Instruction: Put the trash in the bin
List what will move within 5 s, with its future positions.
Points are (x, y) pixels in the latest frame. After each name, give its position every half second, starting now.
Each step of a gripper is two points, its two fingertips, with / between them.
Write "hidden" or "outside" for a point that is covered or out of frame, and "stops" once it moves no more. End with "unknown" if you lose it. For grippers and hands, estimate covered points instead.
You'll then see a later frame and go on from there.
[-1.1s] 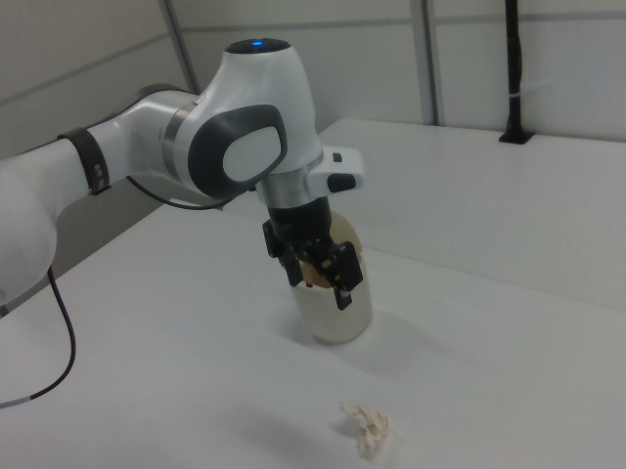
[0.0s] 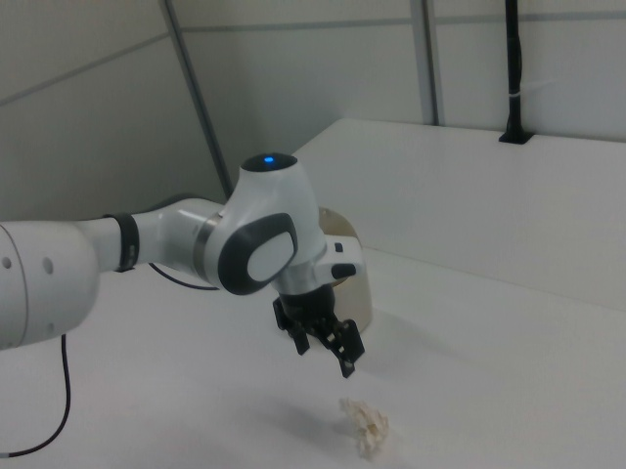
crumpled white tissue: (367, 428) (367, 428) (367, 428) (375, 419) (383, 383) (369, 316) (319, 272) hidden hidden hidden hidden
gripper: (349, 373)/(308, 352) (392, 414)/(349, 394) (392, 428)/(349, 409) (384, 432)/(360, 422) (384, 402)/(378, 399) (363, 309)/(360, 307) (315, 273)/(312, 270) (322, 279)/(305, 263) (321, 278)/(295, 256) (278, 293)/(245, 280) (283, 297)/(245, 285)

